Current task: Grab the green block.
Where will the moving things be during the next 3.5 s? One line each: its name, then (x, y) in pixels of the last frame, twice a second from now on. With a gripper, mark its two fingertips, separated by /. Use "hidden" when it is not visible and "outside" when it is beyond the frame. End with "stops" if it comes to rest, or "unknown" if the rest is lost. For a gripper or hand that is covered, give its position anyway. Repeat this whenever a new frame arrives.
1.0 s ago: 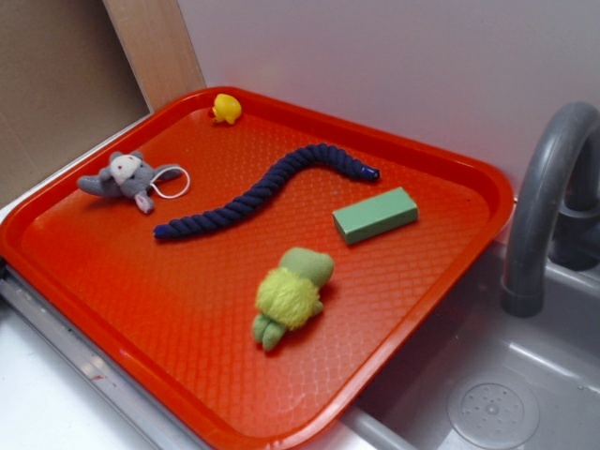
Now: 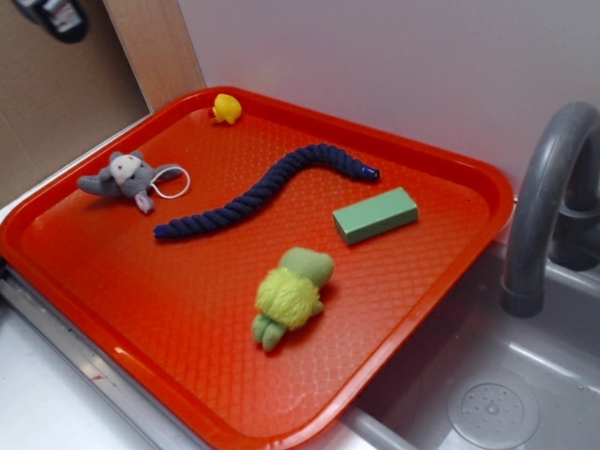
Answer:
green block: (375, 216) (375, 216) (375, 216) (375, 216) (375, 216) (319, 164) (225, 77) (150, 8)
green fuzzy plush toy: (291, 295) (291, 295) (291, 295) (291, 295) (291, 295) (288, 298) (283, 302) (279, 306)
robot's right gripper: (57, 19)/(82, 34) (203, 43)/(225, 65) (294, 105)/(322, 144) (333, 174)/(361, 218) (350, 214)/(375, 260) (337, 219)/(357, 255) (239, 120)/(257, 147) (97, 18)/(121, 38)

